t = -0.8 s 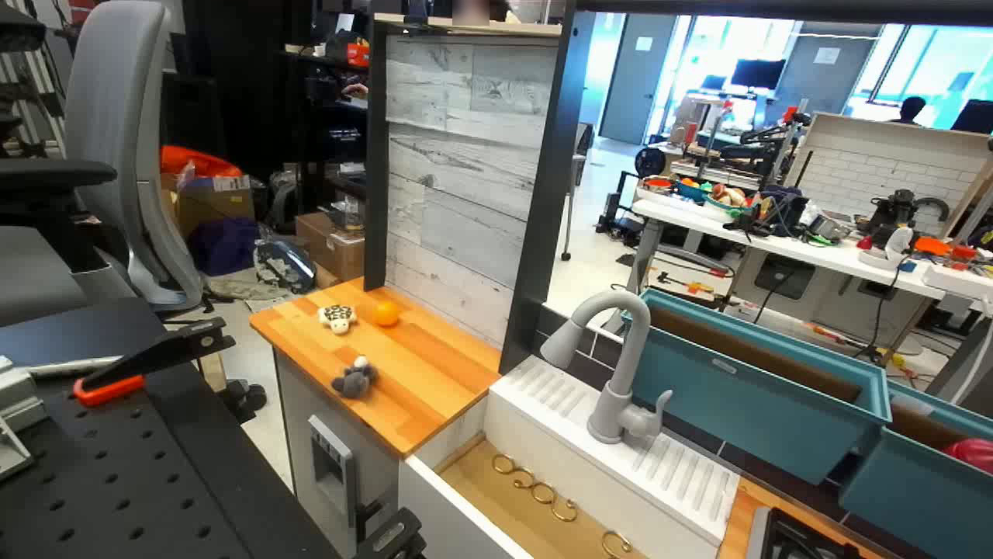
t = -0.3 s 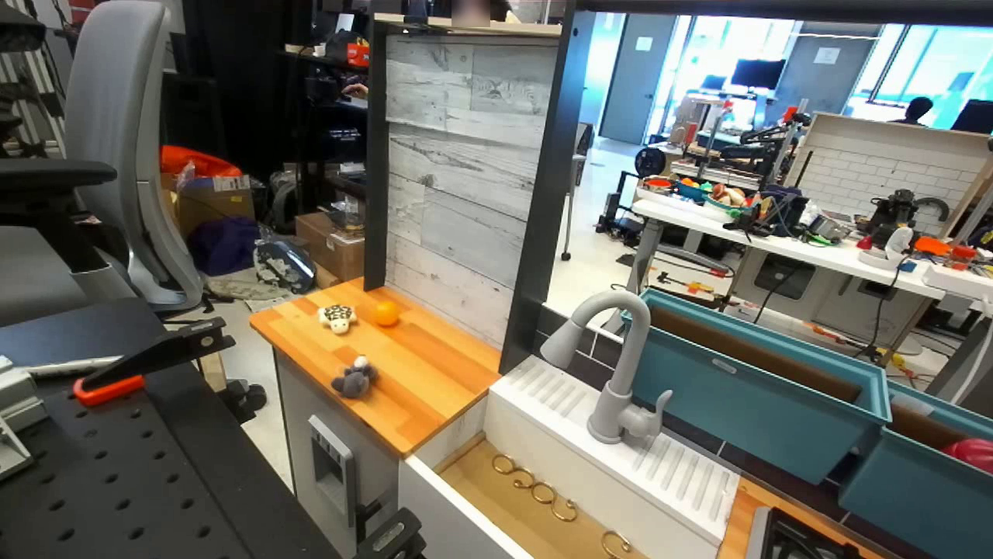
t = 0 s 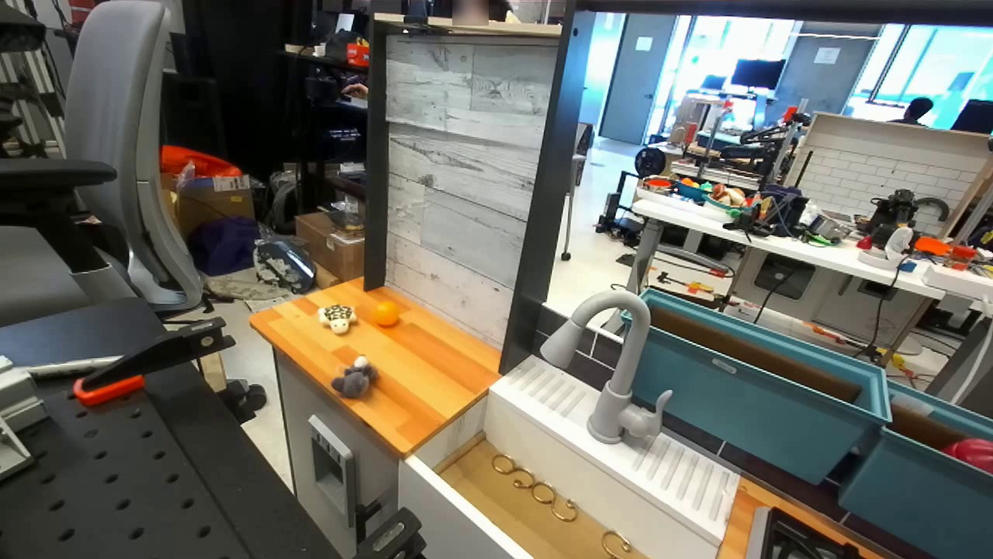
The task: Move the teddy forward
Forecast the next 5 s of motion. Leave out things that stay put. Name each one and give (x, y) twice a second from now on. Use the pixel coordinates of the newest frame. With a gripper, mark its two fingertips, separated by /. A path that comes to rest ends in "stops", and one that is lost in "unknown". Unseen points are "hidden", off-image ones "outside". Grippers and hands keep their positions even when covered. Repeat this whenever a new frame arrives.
gray plush teddy: (355, 379) (355, 379) (355, 379) (355, 379) (355, 379) (355, 379) (355, 379) (356, 379) (356, 379) (357, 378) (372, 348)
gripper: outside outside outside (412, 116)/(330, 119) (410, 236)/(346, 222) (390, 283)/(331, 267) (387, 339)/(325, 325) (396, 372)/(334, 363) (393, 389)/(333, 381) (373, 392)/(345, 390) (378, 357)/(368, 357)

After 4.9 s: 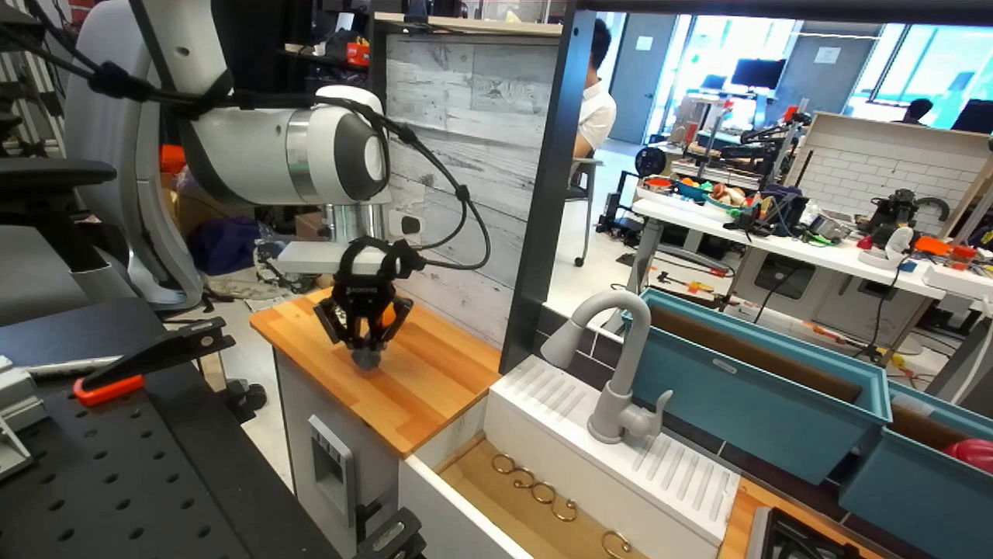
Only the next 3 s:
gray plush teddy: (366, 353) (413, 321) (448, 327) (461, 353) (464, 361) stops
gripper: (374, 366)/(364, 366) (420, 311)/(410, 311) (460, 341)/(451, 341) (472, 369)/(463, 369) (480, 357)/(443, 361) (464, 332)/(412, 336) (398, 294)/(344, 288)

